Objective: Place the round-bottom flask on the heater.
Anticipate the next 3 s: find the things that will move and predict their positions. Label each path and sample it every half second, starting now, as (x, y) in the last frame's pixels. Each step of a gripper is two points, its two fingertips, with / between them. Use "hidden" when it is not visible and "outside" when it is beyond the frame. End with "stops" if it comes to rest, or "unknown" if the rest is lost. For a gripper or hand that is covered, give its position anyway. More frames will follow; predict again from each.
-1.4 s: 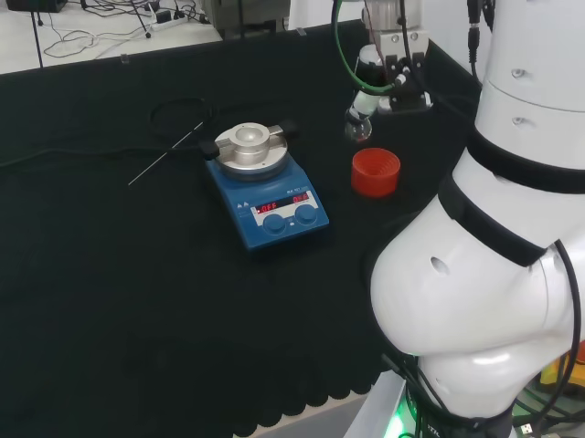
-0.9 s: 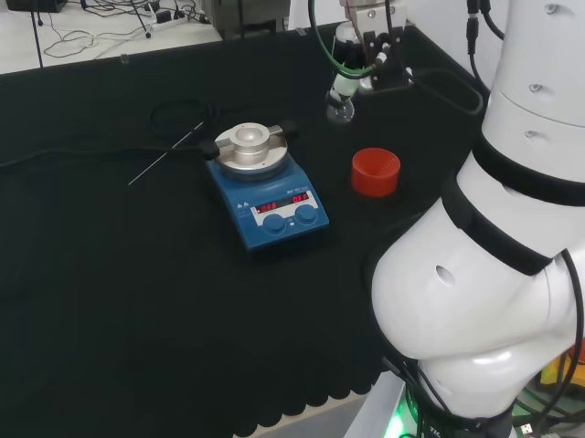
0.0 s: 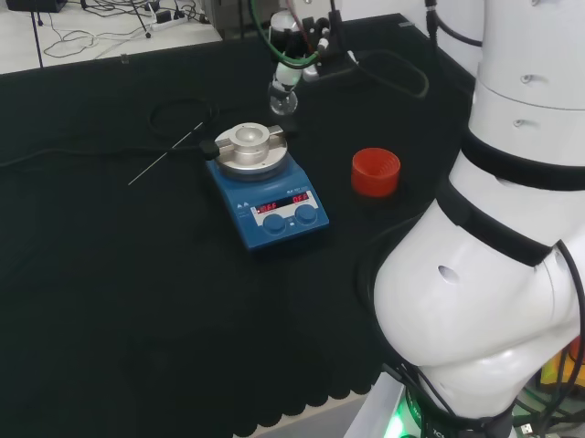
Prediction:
round-bottom glass flask: (285, 87) (268, 94) (258, 100) (254, 107) (250, 113) stops
robot gripper: (282, 51)/(301, 57) (262, 58)/(280, 62) (251, 65)/(270, 68) (246, 71)/(266, 73) (242, 76)/(261, 78) (243, 75)/(262, 77) (243, 71)/(262, 74)

